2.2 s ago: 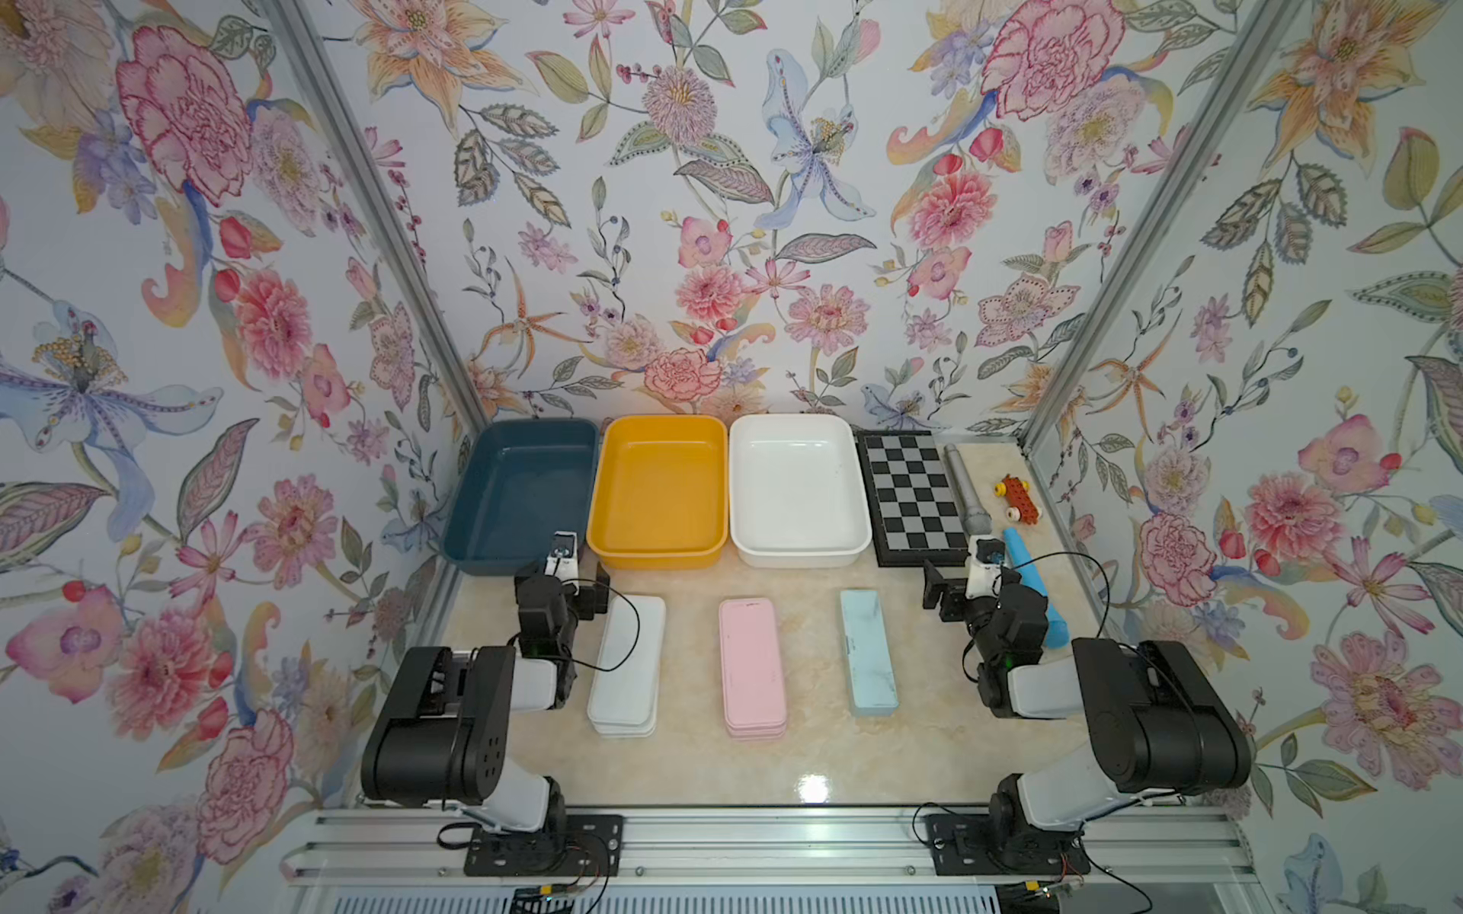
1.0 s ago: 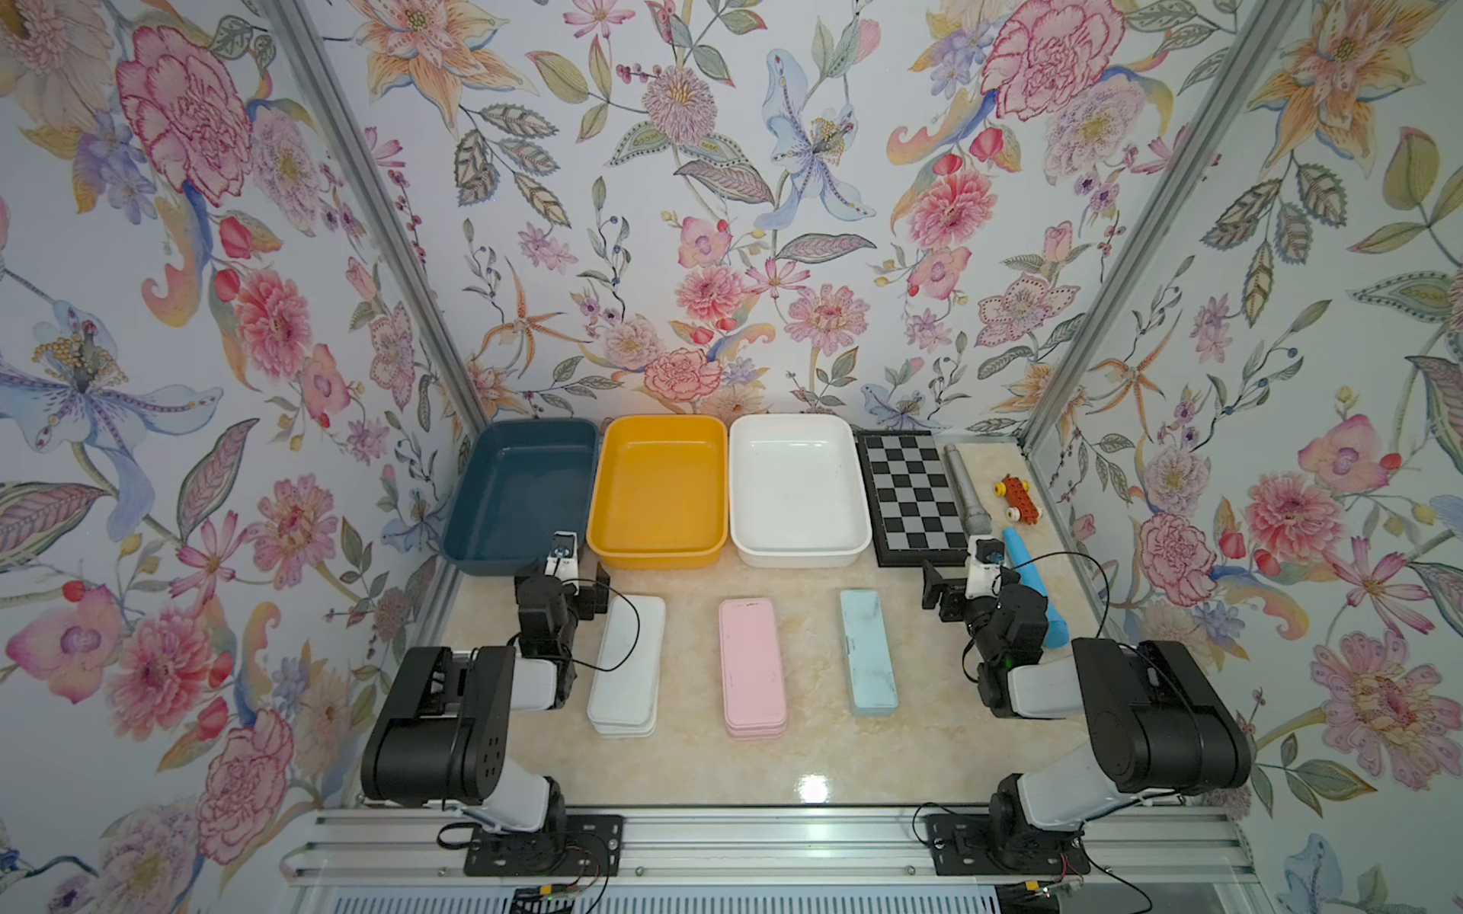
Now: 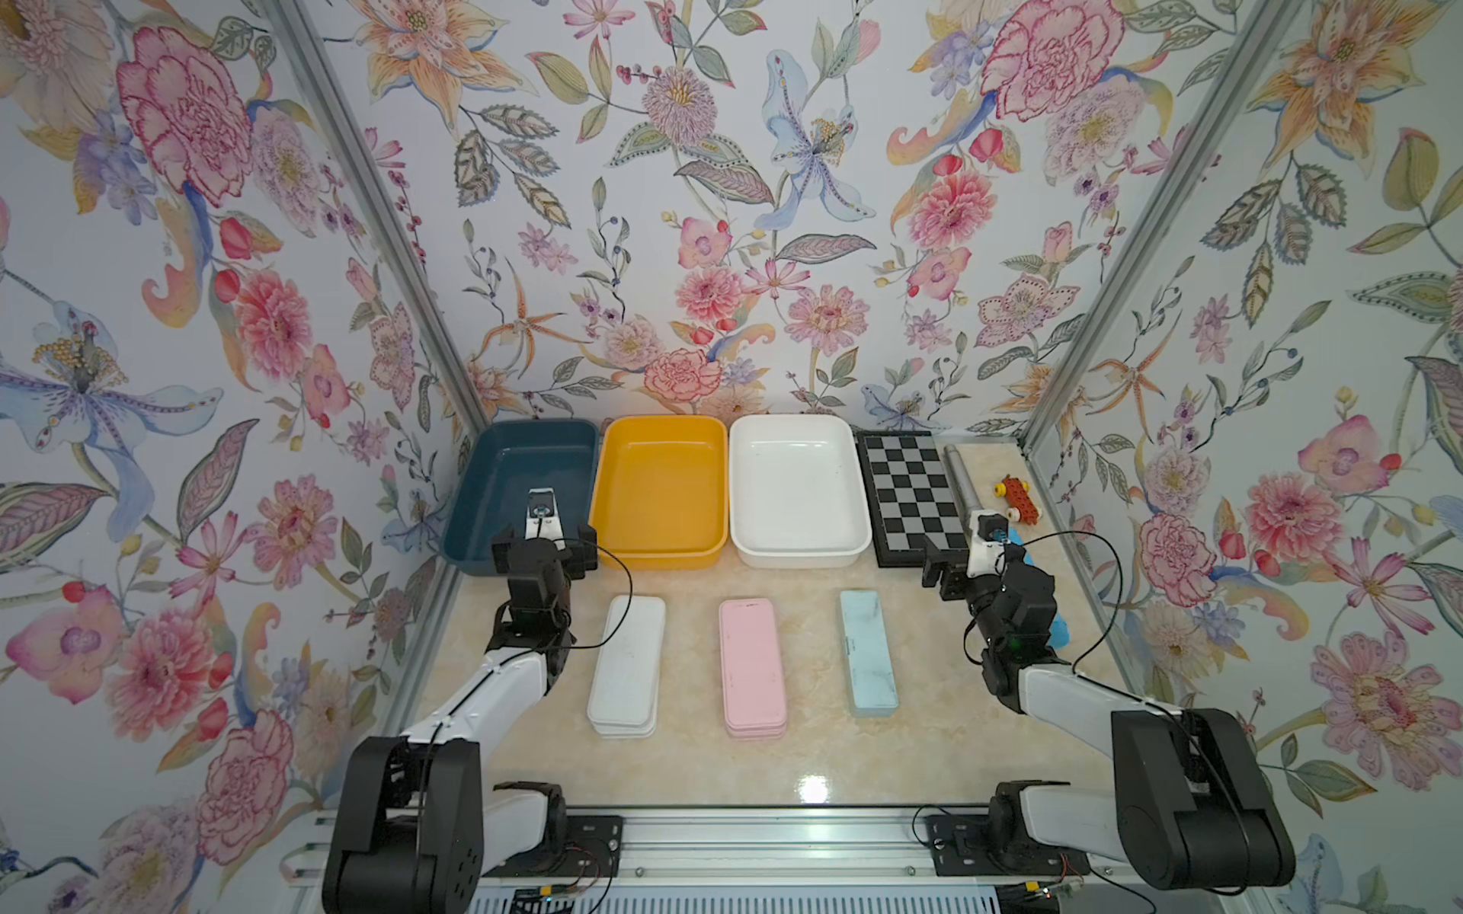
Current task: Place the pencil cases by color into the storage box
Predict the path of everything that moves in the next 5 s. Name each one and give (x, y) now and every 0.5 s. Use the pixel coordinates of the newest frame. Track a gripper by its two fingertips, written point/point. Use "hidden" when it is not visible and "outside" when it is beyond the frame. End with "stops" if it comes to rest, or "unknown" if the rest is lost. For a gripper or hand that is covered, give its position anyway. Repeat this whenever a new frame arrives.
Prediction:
white pencil case: (626, 663) (626, 663) (626, 663) (626, 663) (626, 663) (626, 663) (626, 663) (625, 663) (624, 663) (622, 635) (609, 576)
robot's left gripper: (520, 526)/(581, 518) (574, 514)/(630, 506) (646, 579)/(700, 574) (626, 616)/(684, 612) (607, 632)/(667, 628) (607, 649)/(665, 647) (605, 654)/(663, 652) (606, 658)/(664, 655) (606, 661)/(661, 657) (609, 659)/(664, 655) (583, 576)/(641, 567)
robot's right gripper: (926, 539)/(985, 535) (922, 521)/(980, 528) (851, 575)/(901, 574) (855, 594)/(906, 593) (853, 601)/(903, 601) (851, 601)/(902, 601) stops

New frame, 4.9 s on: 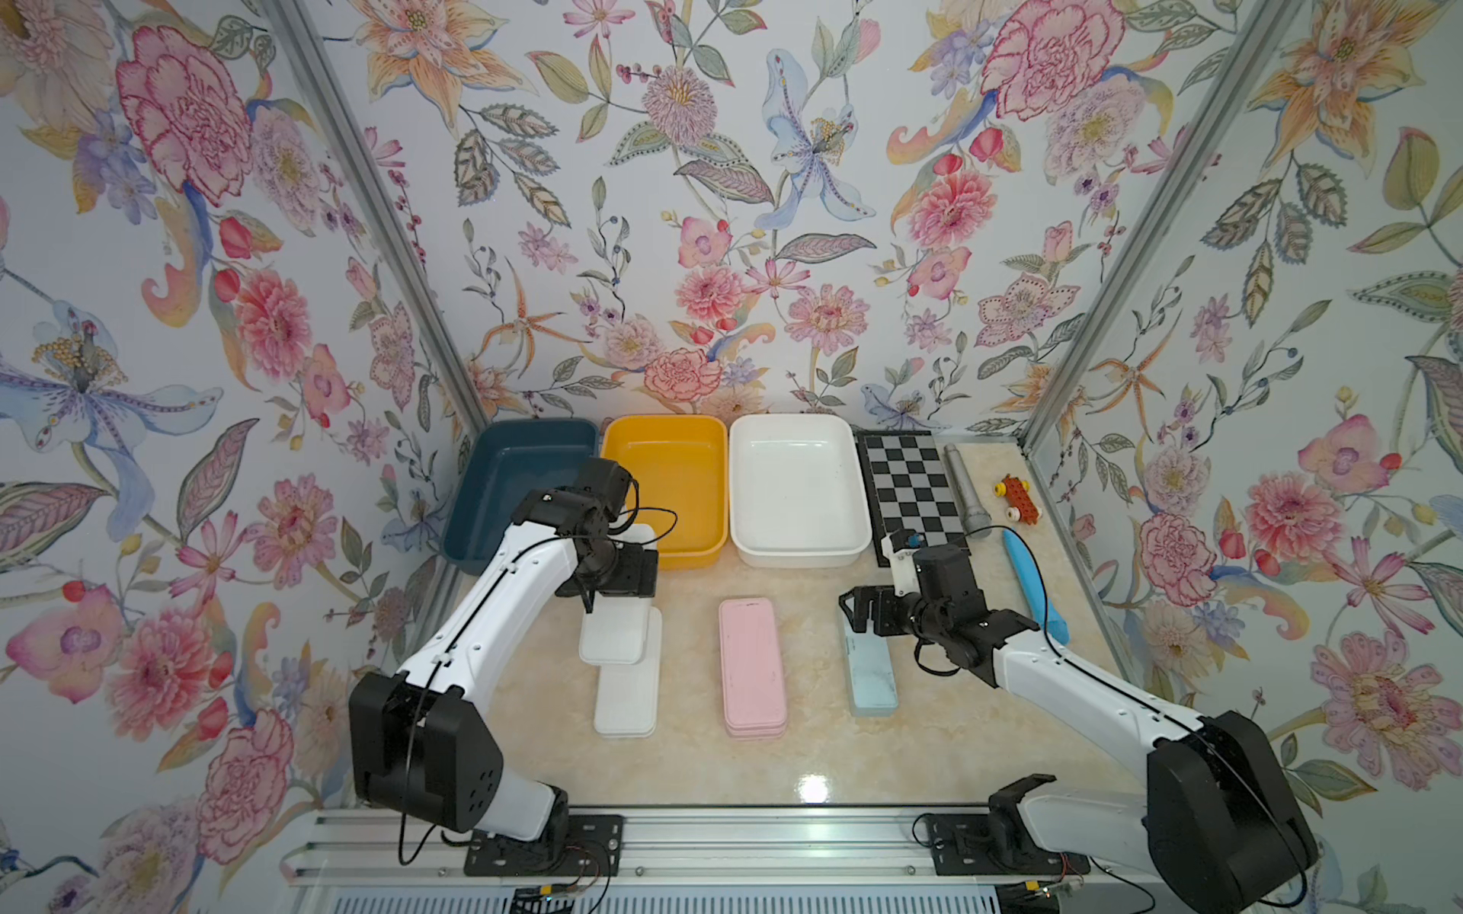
white pencil case: (619, 594) (569, 503) (548, 494) (528, 486) (529, 490) (533, 498) stops
robot's left gripper: (596, 594)/(653, 586) (545, 503)/(600, 491) (526, 458)/(576, 449) (496, 482)/(544, 471) (506, 495)/(552, 484) (507, 496)/(552, 485) (511, 496)/(557, 484) (517, 485)/(567, 473) (566, 519)/(622, 511) (603, 584)/(661, 582) (613, 585)/(669, 583)
robot's right gripper: (841, 601)/(890, 600) (839, 600)/(888, 598) (845, 606)/(893, 606) (845, 608)/(892, 609) (853, 603)/(902, 604) (854, 604)/(904, 606) (856, 604)/(907, 606) (861, 607)/(913, 609) (862, 629)/(914, 628) (852, 646)/(907, 642) (838, 649)/(896, 644)

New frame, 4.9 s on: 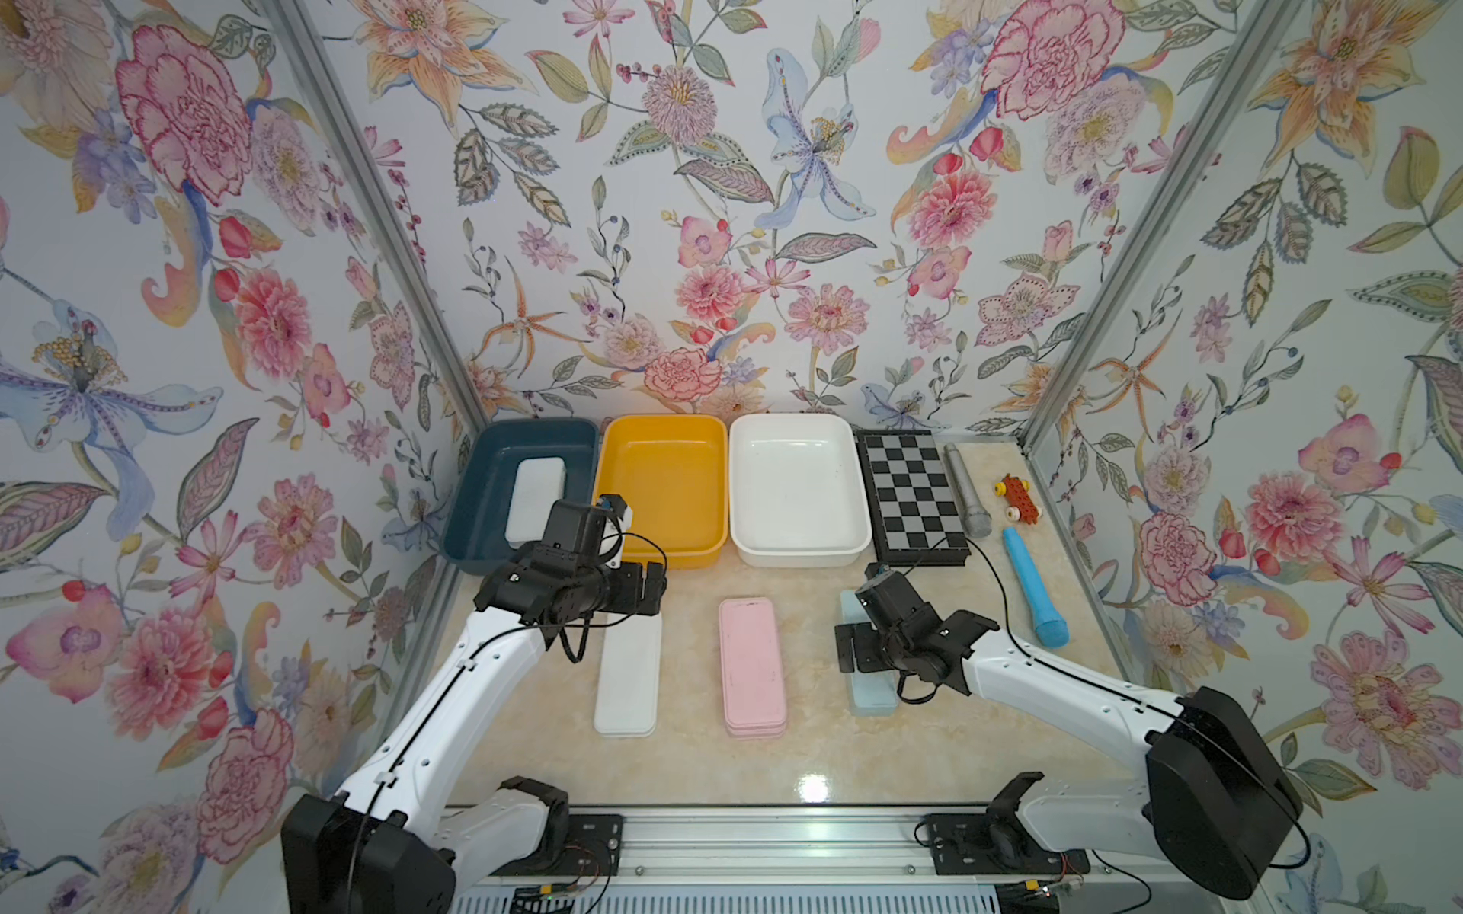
light blue pencil case: (866, 649) (866, 649) (866, 649) (866, 643) (855, 594) (825, 519) (795, 473) (799, 483) stops
robot's left gripper: (612, 585)/(669, 583) (621, 602)/(676, 601) (621, 600)/(676, 598) (621, 599)/(675, 597) (620, 600)/(674, 597) (611, 598)/(666, 593) (604, 594)/(658, 587) (599, 591)/(652, 582) (599, 591)/(652, 582) (602, 592)/(656, 585) (622, 626)/(679, 620)
robot's right gripper: (840, 646)/(897, 640) (843, 645)/(895, 641) (848, 640)/(884, 637) (849, 636)/(885, 633) (839, 587)/(875, 584) (809, 515)/(843, 512) (781, 465)/(810, 465) (785, 478)/(813, 478) (778, 480)/(817, 479) (774, 480)/(820, 477) (801, 454)/(854, 450)

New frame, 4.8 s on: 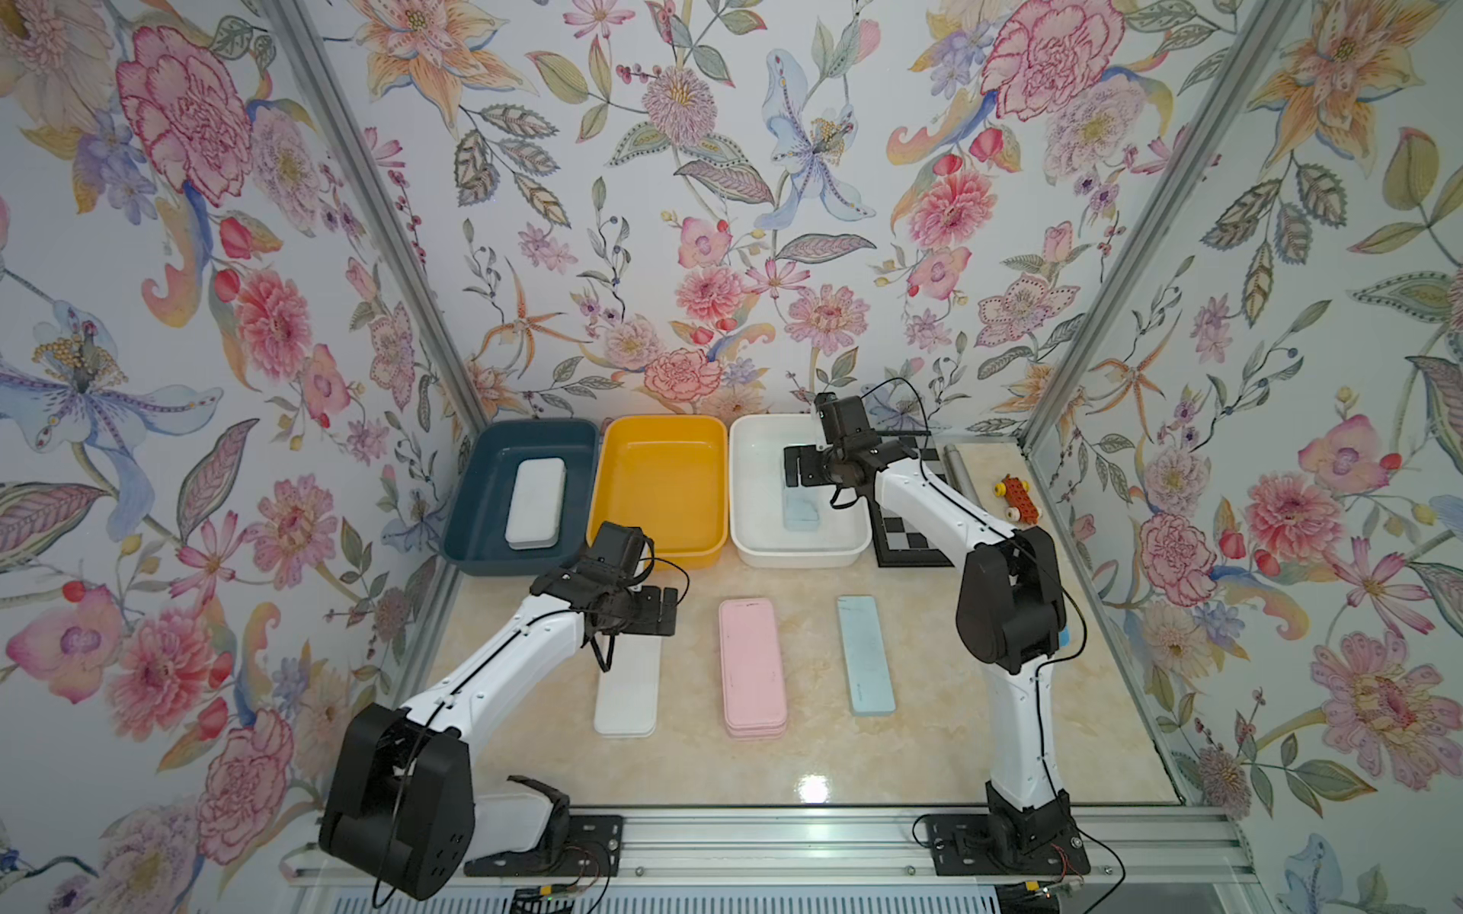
white pencil case: (629, 670) (629, 670) (629, 670) (629, 670) (630, 671) (632, 671) (633, 670) (621, 556) (567, 501) (532, 473) (530, 483)
robot's left gripper: (620, 615)/(676, 610) (617, 644)/(673, 635) (612, 652)/(667, 643) (608, 660)/(665, 651) (609, 667)/(665, 659) (615, 672)/(668, 661) (618, 670)/(670, 660) (595, 550)/(652, 541) (527, 478)/(580, 468) (501, 475)/(548, 462) (510, 482)/(555, 471)
robot's right gripper: (786, 465)/(836, 461) (821, 488)/(877, 483) (839, 504)/(897, 499) (839, 510)/(897, 505) (839, 511)/(896, 506) (839, 512)/(896, 507) (838, 516)/(895, 511) (841, 516)/(897, 512) stops

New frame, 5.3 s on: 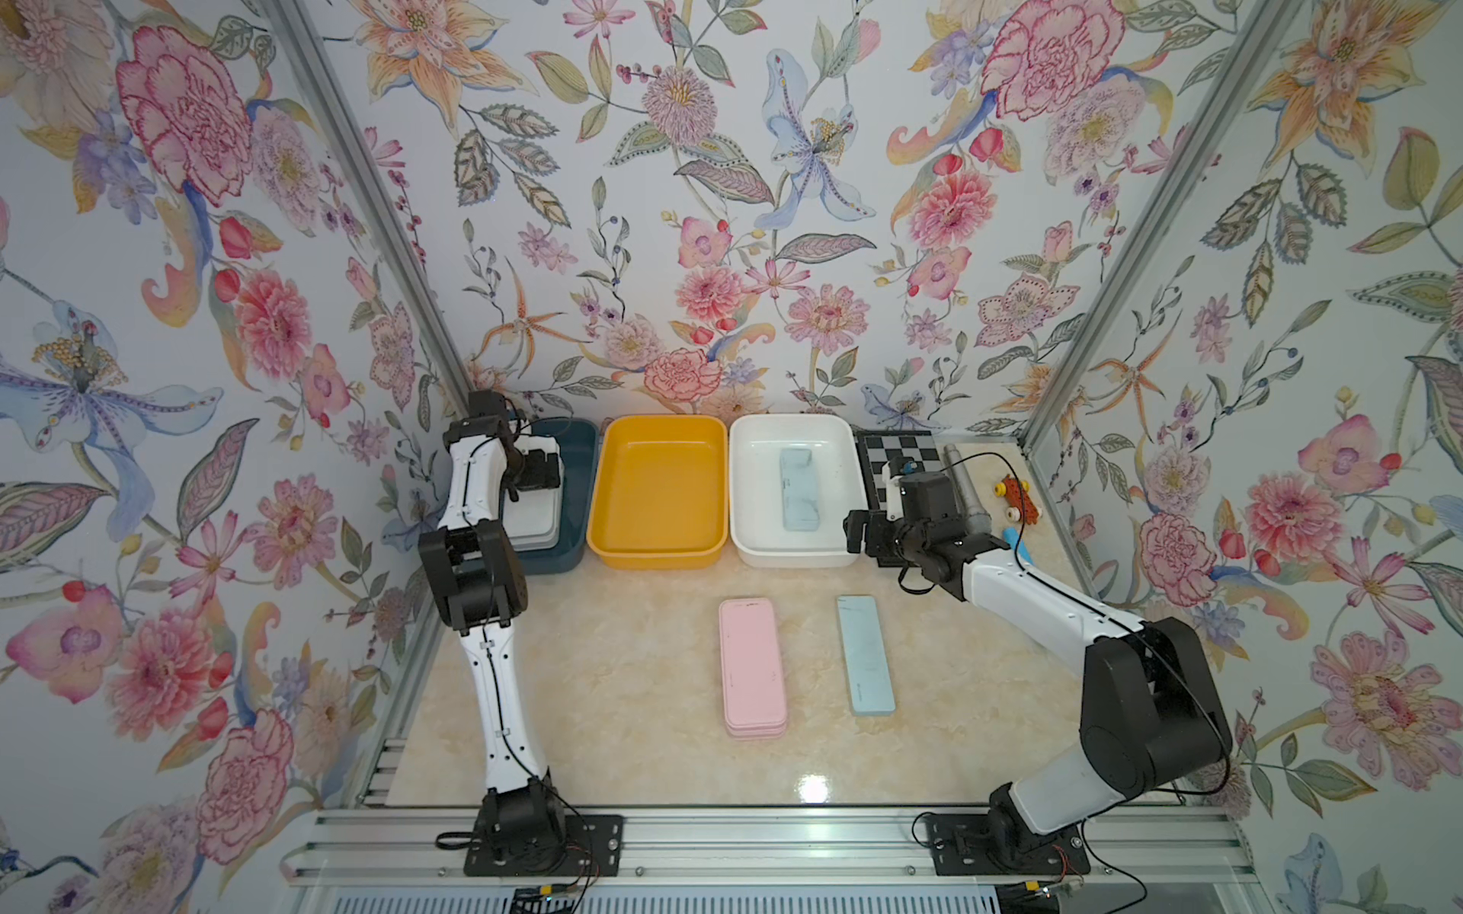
light blue pencil case: (866, 654) (866, 654) (866, 654) (866, 654) (866, 654) (866, 654) (866, 654) (866, 654) (863, 649) (854, 615) (822, 496)
robot's left gripper: (512, 486)/(556, 475) (512, 487)/(557, 476) (512, 483)/(559, 472) (509, 431)/(567, 423) (553, 556)/(614, 544) (568, 605)/(627, 593) (576, 606)/(633, 593) (579, 606)/(636, 593) (629, 615)/(677, 608) (657, 613)/(700, 612) (655, 611)/(700, 611)
robot's right gripper: (845, 524)/(898, 524) (842, 528)/(894, 529) (841, 529)/(892, 531) (842, 530)/(894, 531) (842, 548)/(898, 549) (849, 625)/(908, 628) (836, 650)/(894, 650) (841, 659)/(887, 658) (842, 660)/(880, 658) (830, 622)/(868, 619) (808, 499)/(844, 497)

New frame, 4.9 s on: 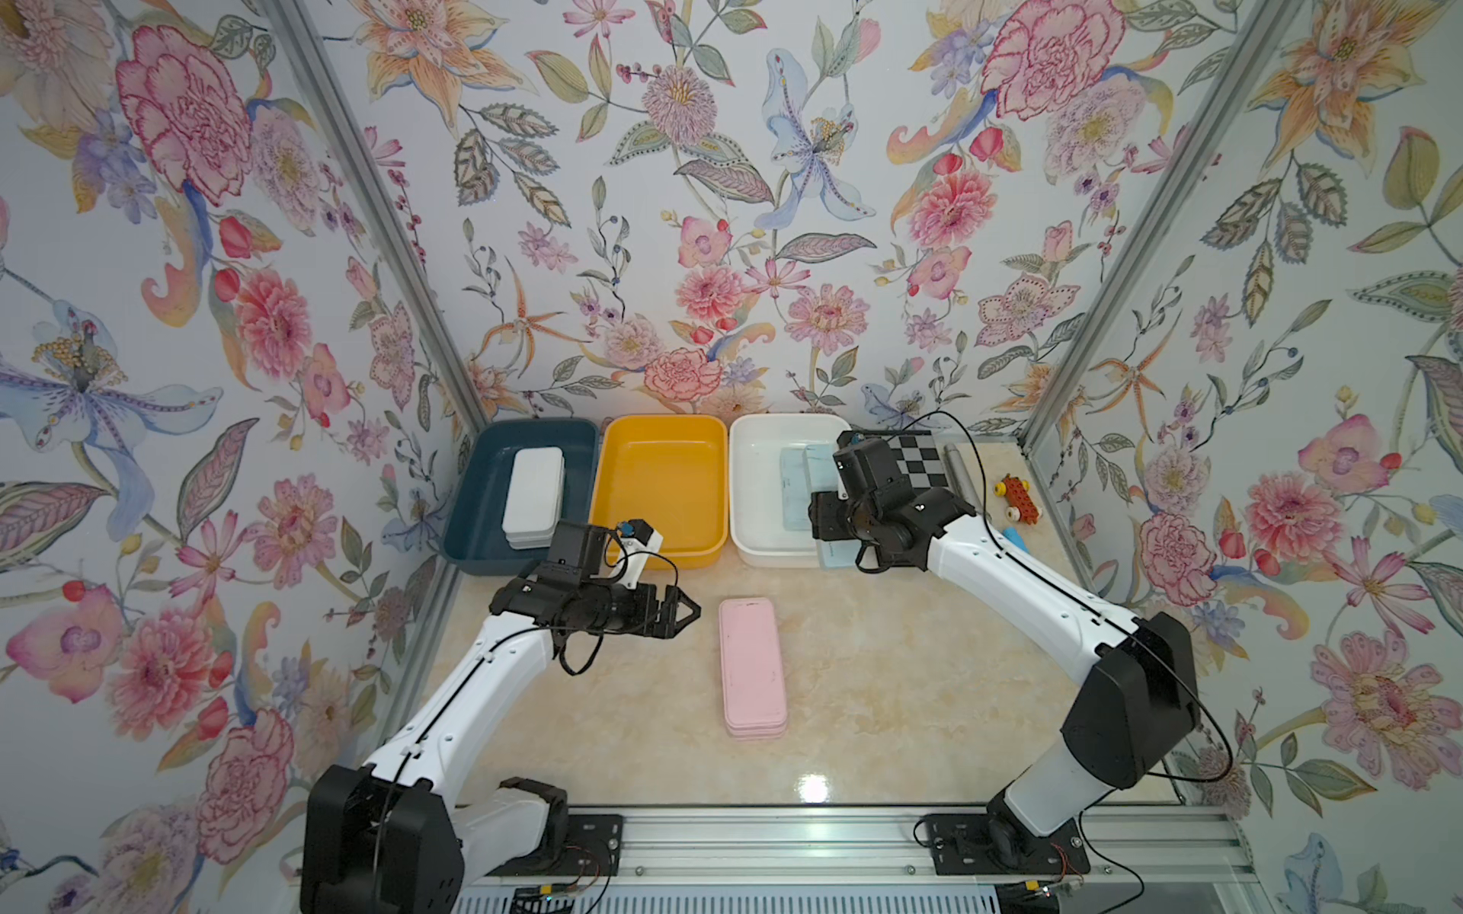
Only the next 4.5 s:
light blue pencil case: (830, 505) (795, 467) (794, 476) (797, 479) (805, 487) stops
robot's left gripper: (658, 612)/(701, 611) (641, 604)/(690, 603) (640, 608)/(689, 606) (640, 608)/(689, 606) (639, 608)/(688, 605) (638, 606)/(687, 602) (637, 606)/(686, 602) (659, 603)/(716, 607) (731, 646)/(792, 647) (743, 661)/(802, 652)
robot's right gripper: (812, 512)/(850, 510) (775, 468)/(808, 466) (777, 475)/(808, 473) (783, 480)/(815, 480) (787, 492)/(819, 492) (779, 491)/(827, 491) (779, 486)/(829, 482) (800, 481)/(861, 475) (865, 560)/(931, 553) (871, 596)/(934, 588)

